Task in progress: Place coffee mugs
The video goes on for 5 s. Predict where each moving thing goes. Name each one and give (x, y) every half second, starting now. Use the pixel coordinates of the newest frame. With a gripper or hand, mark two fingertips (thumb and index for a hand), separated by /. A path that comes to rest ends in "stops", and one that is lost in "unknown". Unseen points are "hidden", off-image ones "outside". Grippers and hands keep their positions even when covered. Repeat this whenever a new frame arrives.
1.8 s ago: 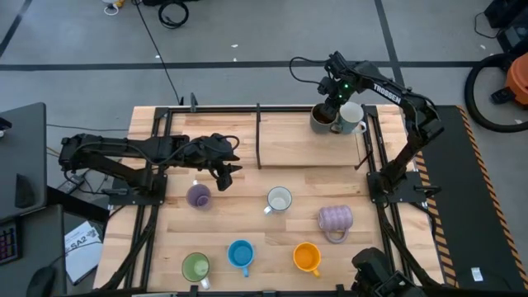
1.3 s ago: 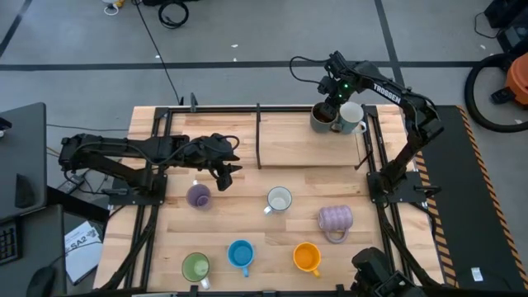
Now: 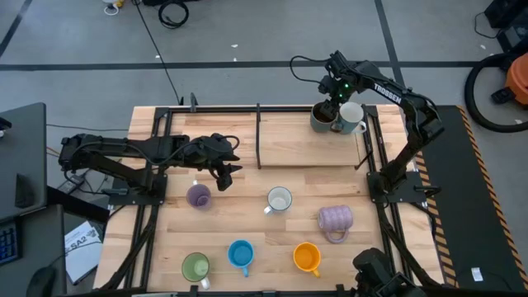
robot's right gripper: (326, 110)/(331, 103) (329, 103)/(335, 95) (315, 118)/(318, 109) (302, 145)/(304, 136) (297, 160)/(297, 150) (292, 179)/(291, 168) (285, 189)/(289, 180) (289, 193)/(294, 185) (285, 197)/(290, 189) stops

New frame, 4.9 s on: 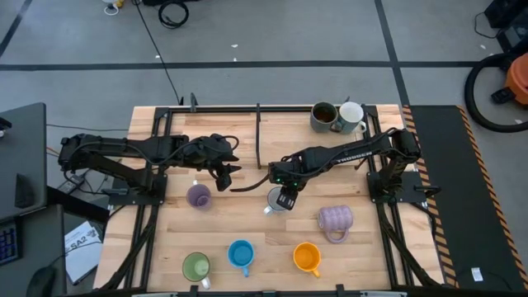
white patterned mug: (279, 200) (285, 203) (288, 198) (290, 184) (292, 156) (296, 136) (297, 130) (298, 125) stops
robot's right gripper: (286, 195)/(288, 190) (287, 193)/(287, 192) (286, 191)/(286, 191) (288, 174)/(288, 174) (289, 140)/(289, 140) (293, 120)/(293, 119) (296, 113)/(296, 113) (293, 114)/(293, 113) stops

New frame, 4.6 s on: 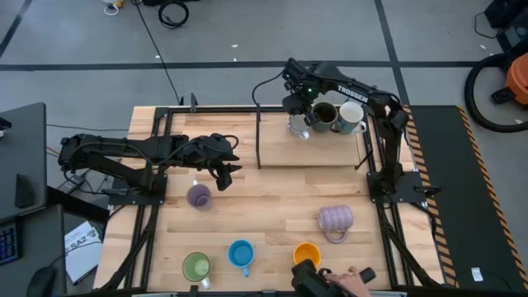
human hand: (327, 287)/(324, 276) (325, 285)/(321, 272) (325, 284)/(321, 269) (322, 281)/(319, 267) (320, 278)/(318, 266) (321, 279)/(327, 267) (325, 280)/(334, 269) outside outside outside outside
robot's right gripper: (294, 114)/(294, 114) (292, 113)/(292, 112) (291, 113)/(290, 110) (291, 113)/(289, 109) (289, 111)/(287, 106) (291, 107)/(290, 102) (295, 105)/(296, 100) (296, 108)/(298, 104) (297, 111)/(300, 107) (298, 110)/(298, 110) (303, 111)/(303, 110)

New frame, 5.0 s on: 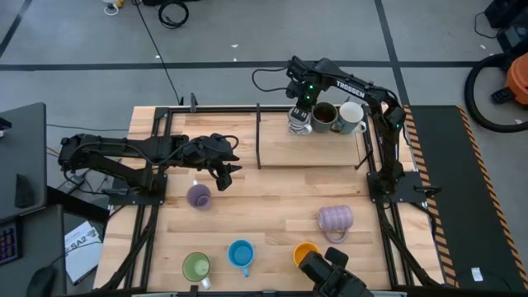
robot's left gripper: (239, 159)/(241, 166) (239, 159)/(241, 166) (239, 159)/(241, 166) (239, 159)/(241, 166) (239, 159)/(241, 166) (239, 159)/(241, 166) (234, 162)/(236, 169) (211, 175)/(212, 182) (206, 177)/(206, 184) (204, 181)/(203, 187) (205, 184)/(205, 184)
robot's right gripper: (303, 111)/(303, 110) (303, 109)/(304, 108) (303, 110)/(305, 106) (302, 111)/(305, 105) (302, 112)/(306, 106) (305, 103)/(309, 97) (289, 109)/(292, 103) (280, 139)/(282, 131) (275, 157)/(275, 147) stops

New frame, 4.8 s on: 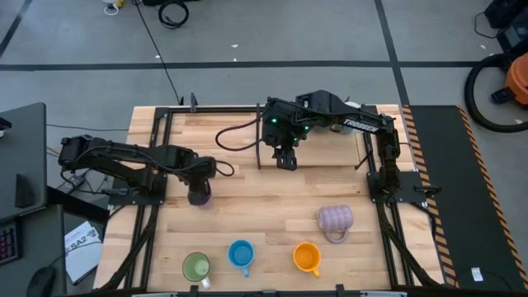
purple mug with white handle: (200, 196) (209, 192) (215, 189) (216, 189) stops
robot's left gripper: (203, 183)/(204, 186) (205, 183)/(206, 184) (205, 183)/(206, 183) (208, 183)/(209, 183) (208, 183)/(209, 183) (208, 181)/(209, 182) (208, 181)/(211, 181) (207, 179)/(212, 181) (216, 166)/(220, 170) (223, 163)/(223, 169) (226, 168)/(225, 174)

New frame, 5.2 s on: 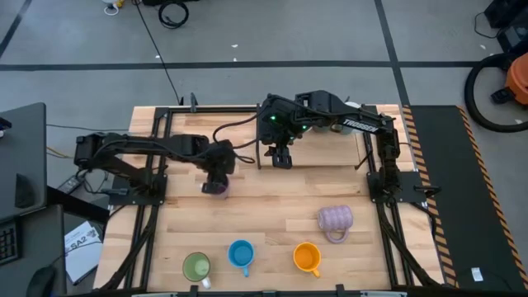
purple mug with white handle: (217, 186) (217, 186) (229, 184) (234, 181) (237, 181) (238, 185) (240, 189) stops
robot's left gripper: (227, 172)/(225, 177) (227, 175)/(227, 180) (225, 174)/(226, 174) (225, 175)/(226, 175) (226, 177)/(227, 177) (224, 178)/(230, 178) (228, 192)/(234, 193) (228, 194)/(233, 195) (223, 177)/(226, 182) (216, 172)/(218, 177) (214, 172)/(217, 177)
robot's right gripper: (266, 156)/(265, 146) (266, 156)/(266, 147) (276, 157)/(276, 148) (277, 153)/(277, 143) (277, 153)/(277, 143) (277, 153)/(277, 143) (277, 153)/(277, 143) (277, 153)/(277, 143) (262, 153)/(263, 143) (252, 168)/(256, 160) (247, 176)/(252, 169)

